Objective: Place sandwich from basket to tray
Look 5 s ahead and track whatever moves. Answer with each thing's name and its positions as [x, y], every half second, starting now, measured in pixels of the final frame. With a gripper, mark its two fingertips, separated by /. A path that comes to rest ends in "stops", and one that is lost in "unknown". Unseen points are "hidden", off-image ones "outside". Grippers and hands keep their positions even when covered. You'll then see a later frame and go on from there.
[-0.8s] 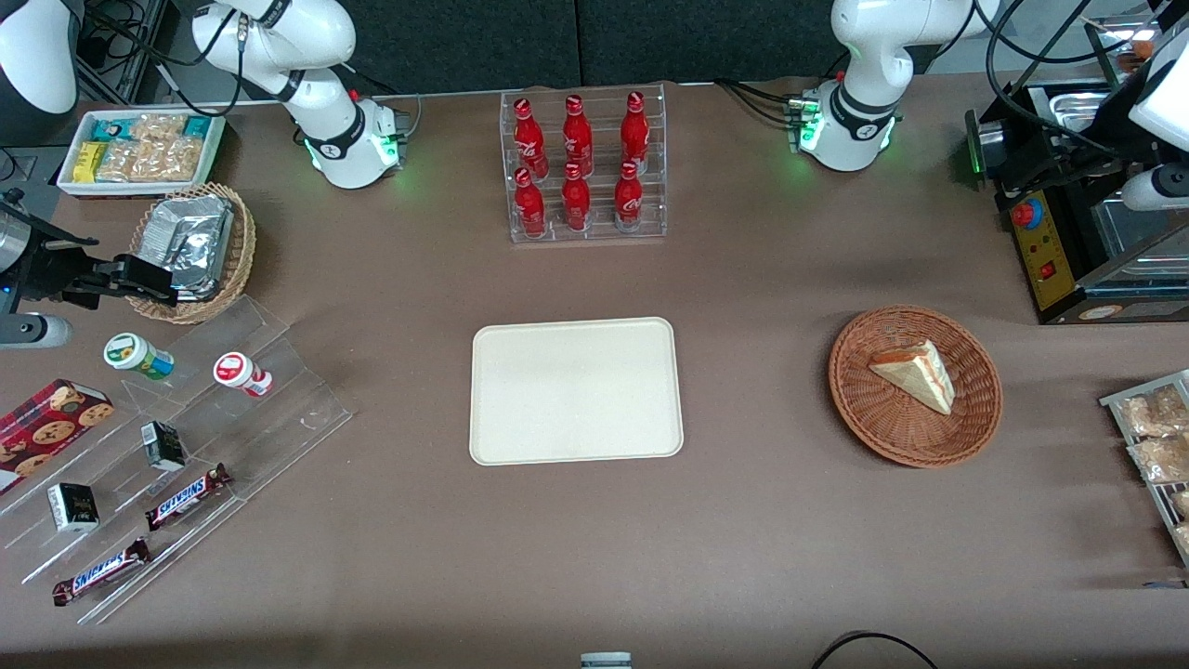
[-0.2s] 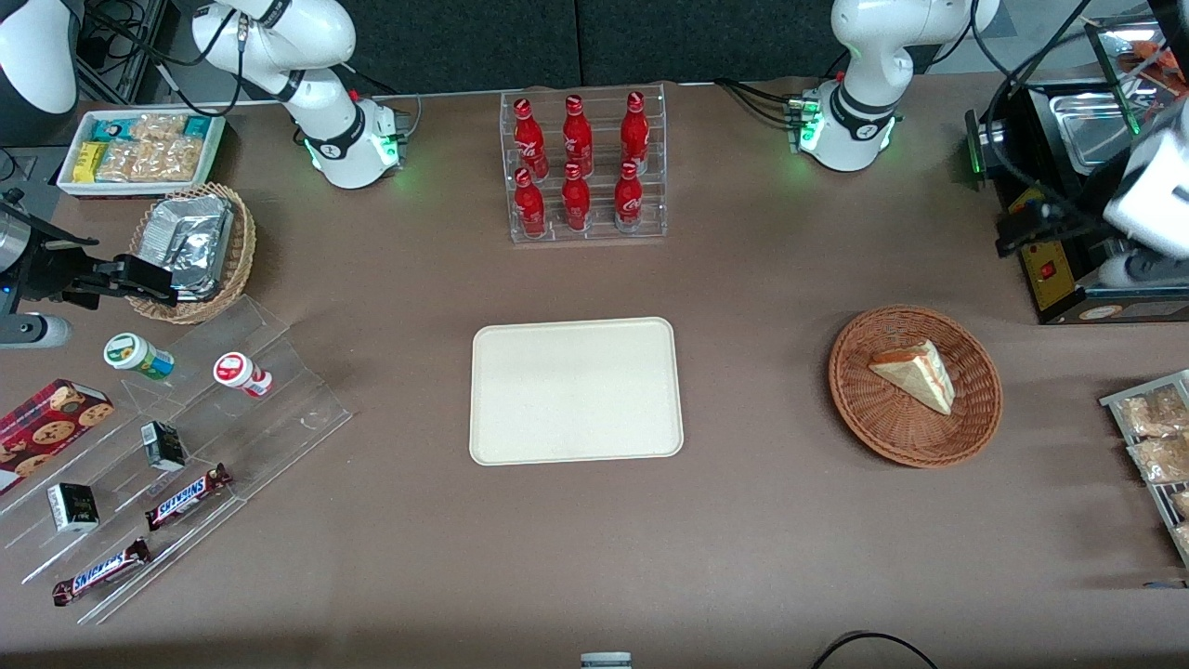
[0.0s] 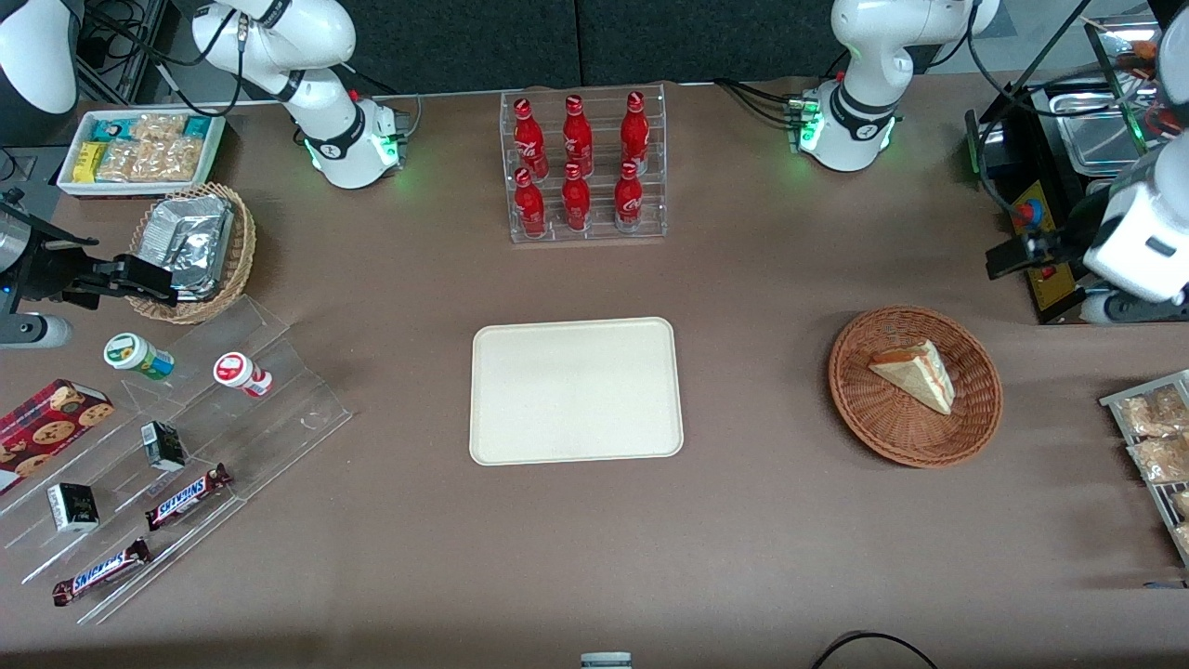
triangular sandwich: [916, 375] [916, 375] [916, 375] [916, 375] [916, 376] [916, 377] [920, 383] [923, 360] [822, 346] [710, 346] [627, 370]
gripper: [993, 270]/[1069, 258] [962, 335]/[1020, 307] [942, 376]/[979, 337] [930, 381]/[954, 341] [916, 375]/[939, 337] [910, 373]/[930, 338] [917, 369]/[923, 359] [925, 342]/[931, 335] [827, 311]/[837, 305] [699, 308]/[710, 306] [622, 334]/[630, 334]

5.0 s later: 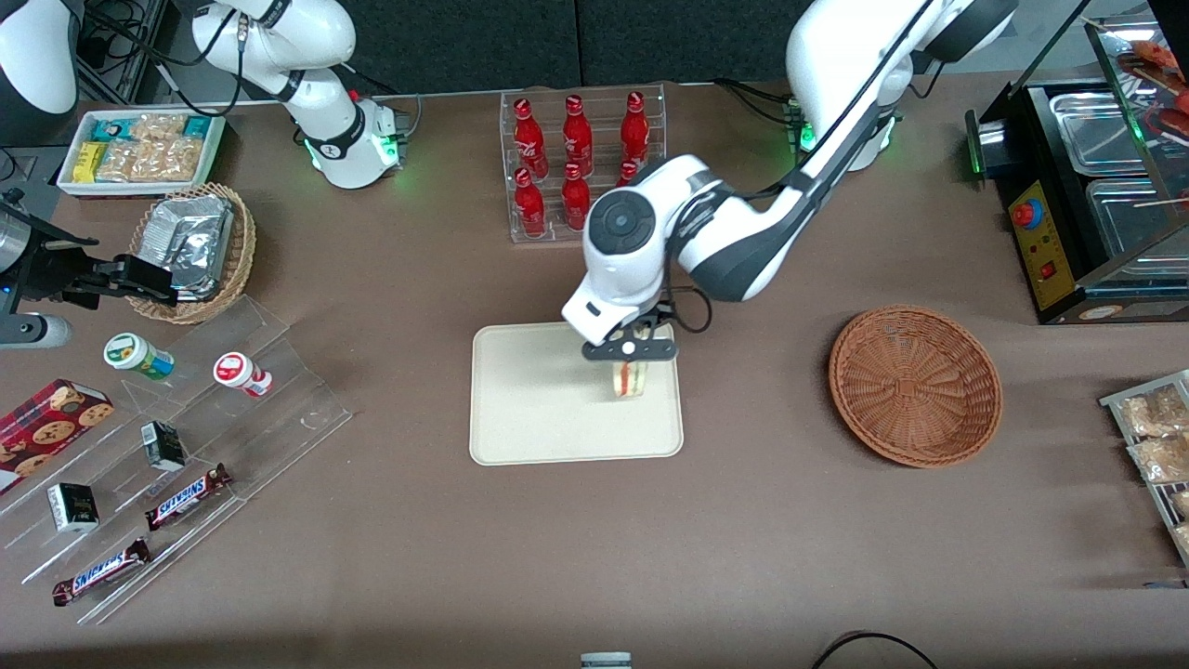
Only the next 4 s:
triangular sandwich: [628, 370] [612, 377] stops
gripper: [626, 332]/[634, 331] [606, 354]/[614, 354] [603, 356]/[610, 355] [592, 362]/[619, 357] [599, 363]/[655, 349] [699, 344]/[763, 318] [834, 299]/[910, 278] [984, 246]/[1067, 239] [1037, 209]/[1121, 206]

